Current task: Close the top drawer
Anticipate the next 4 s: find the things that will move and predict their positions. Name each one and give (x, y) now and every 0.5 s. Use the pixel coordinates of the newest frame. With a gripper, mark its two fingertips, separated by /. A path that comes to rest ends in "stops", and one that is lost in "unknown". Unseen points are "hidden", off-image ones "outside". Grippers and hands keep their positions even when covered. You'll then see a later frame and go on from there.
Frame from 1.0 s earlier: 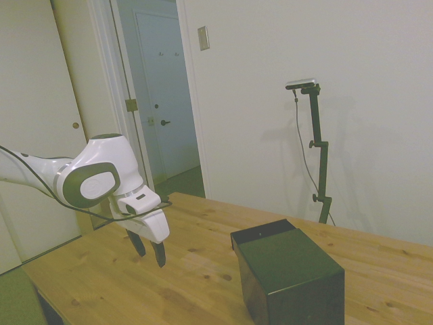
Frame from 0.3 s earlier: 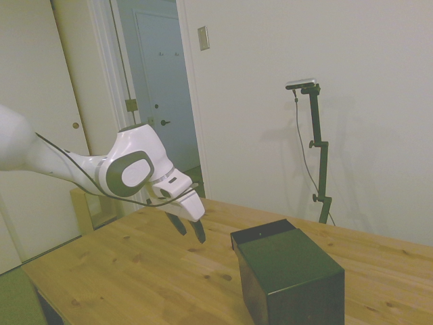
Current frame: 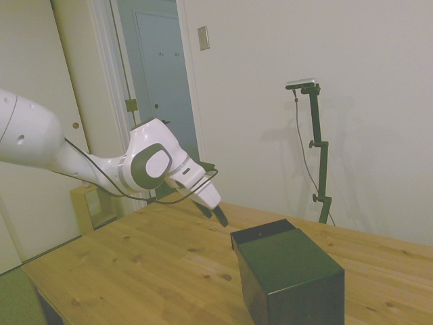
black drawer: (275, 254) (275, 254) (275, 254) (275, 254) (276, 255) (280, 259) (282, 263) hidden hidden
gripper: (224, 223)/(210, 215) (250, 226)/(238, 216) (249, 222)/(239, 214) (250, 223)/(246, 218) (251, 226)/(251, 226) (257, 231)/(257, 231) (257, 238)/(257, 238) (256, 246)/(256, 246) (259, 240)/(259, 240)

